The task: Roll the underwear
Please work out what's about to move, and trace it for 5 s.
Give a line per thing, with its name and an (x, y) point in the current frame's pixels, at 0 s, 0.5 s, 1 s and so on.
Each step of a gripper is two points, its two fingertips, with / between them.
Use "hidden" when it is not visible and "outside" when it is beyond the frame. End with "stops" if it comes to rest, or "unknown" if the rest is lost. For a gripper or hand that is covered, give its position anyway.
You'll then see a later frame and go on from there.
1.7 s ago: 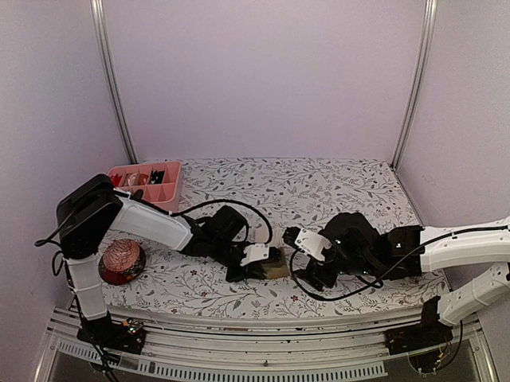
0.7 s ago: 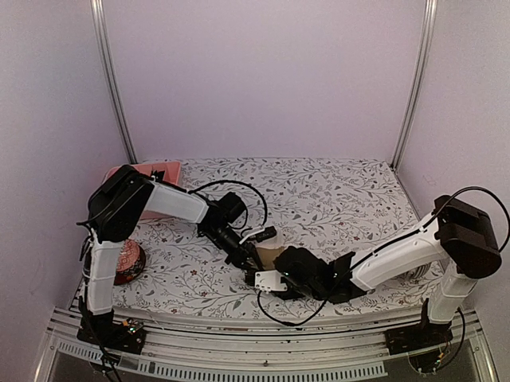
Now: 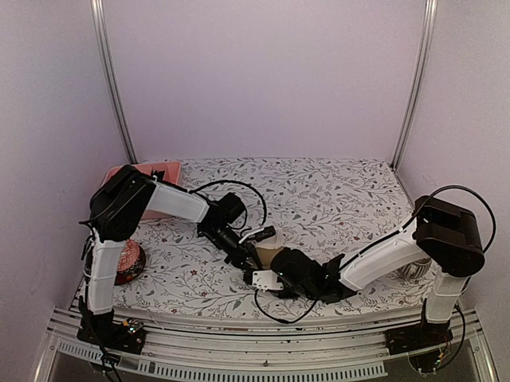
tan underwear with cream waistband: (270, 254) (267, 252) (261, 257) (260, 265) (261, 267) (261, 268) (265, 268) (269, 261) stops
robot's left gripper: (260, 272)/(260, 273) (245, 247)/(246, 267) (228, 235)/(230, 265) (240, 262)/(237, 292) (246, 275)/(243, 295) (250, 274)/(249, 288) (252, 281)/(251, 283) (260, 278)/(259, 280) (260, 276)/(260, 277) stops
robot's right gripper: (273, 272)/(273, 269) (270, 272)/(270, 270) (266, 270)/(266, 269) (263, 278)/(263, 276) (264, 282)/(264, 281) (264, 282)/(264, 281) (264, 286)/(267, 276) (295, 266)/(306, 242) (290, 280)/(301, 248) (278, 298)/(280, 269) (275, 286)/(275, 268)

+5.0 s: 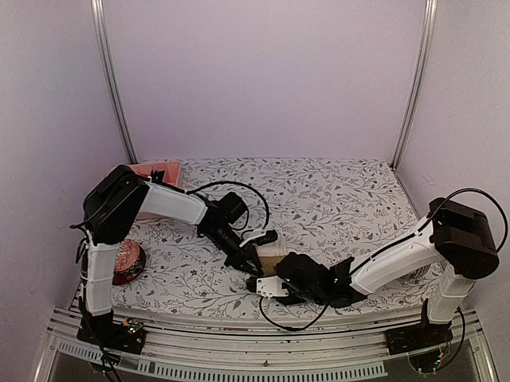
tan underwear with cream waistband: (272, 258) (270, 257) (269, 256) (258, 261) (253, 268) (255, 271) (257, 272) (261, 271) (268, 265) (269, 256) (269, 256)
robot's left gripper: (260, 274)/(260, 274) (259, 274)/(259, 275) (251, 266)/(249, 282) (238, 245)/(239, 274) (235, 255)/(233, 286) (244, 271)/(242, 293) (245, 280)/(244, 292) (248, 287)/(248, 288) (256, 281)/(255, 282) (261, 270)/(261, 271) (261, 269)/(261, 270)
robot's right gripper: (275, 286)/(275, 268) (274, 276)/(275, 267) (271, 276)/(271, 272) (266, 277)/(267, 272) (259, 284)/(260, 278) (259, 290)/(259, 285) (259, 290)/(259, 286) (265, 291)/(267, 281) (294, 273)/(303, 249) (281, 288)/(287, 260) (276, 284)/(277, 263)

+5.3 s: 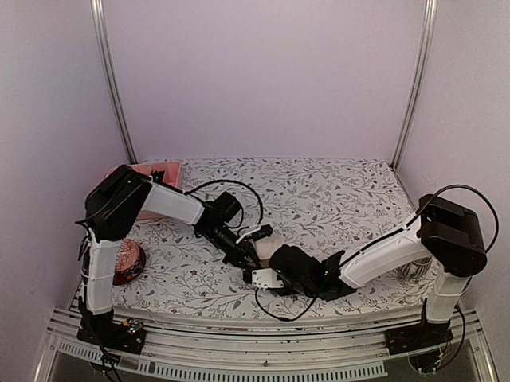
tan underwear with cream waistband: (269, 255) (269, 255) (263, 259) (258, 261) (254, 264) (254, 266) (257, 267) (264, 267) (276, 264) (275, 260) (273, 260)
robot's left gripper: (260, 269)/(260, 270) (259, 268)/(258, 271) (241, 248)/(242, 272) (226, 242)/(228, 272) (236, 263)/(236, 288) (244, 267)/(245, 290) (245, 276)/(245, 281) (258, 276)/(258, 278) (262, 270)/(262, 272) stops
robot's right gripper: (274, 275)/(275, 259) (273, 268)/(273, 264) (267, 276)/(267, 272) (264, 277)/(265, 274) (260, 279)/(260, 276) (258, 283)/(259, 280) (259, 283)/(259, 281) (285, 285)/(290, 266) (292, 277)/(299, 254) (280, 284)/(282, 260) (277, 275)/(277, 259)

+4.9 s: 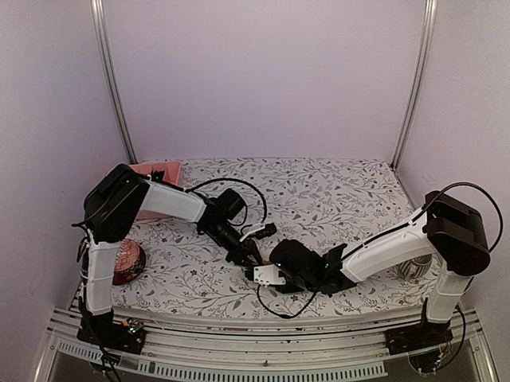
tan underwear with cream waistband: (273, 260) (271, 261) (269, 262) (269, 260) (269, 259) (265, 251) (236, 215) (170, 178) (149, 182) (151, 190) (152, 192)
robot's left gripper: (262, 268)/(262, 270) (258, 266)/(258, 275) (251, 249)/(251, 269) (257, 253)/(258, 270) (265, 263)/(265, 270) (263, 267)/(263, 268) (232, 210)/(233, 211) (162, 181)/(164, 182) (142, 188)/(144, 188) (147, 196)/(149, 196) (149, 198)/(151, 199)
robot's right gripper: (277, 276)/(277, 257) (276, 270)/(276, 264) (275, 271)/(275, 266) (275, 271)/(275, 266) (275, 271)/(275, 265) (278, 276)/(279, 252) (286, 250)/(304, 216) (294, 250)/(316, 220) stops

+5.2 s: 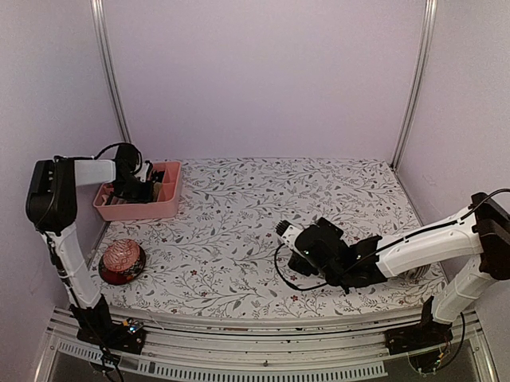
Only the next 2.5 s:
robot's left gripper: (150, 200)/(152, 200) (151, 202)/(156, 203) (147, 195)/(159, 198) (150, 191)/(158, 194) (151, 197)/(158, 199) (141, 176)/(164, 182)

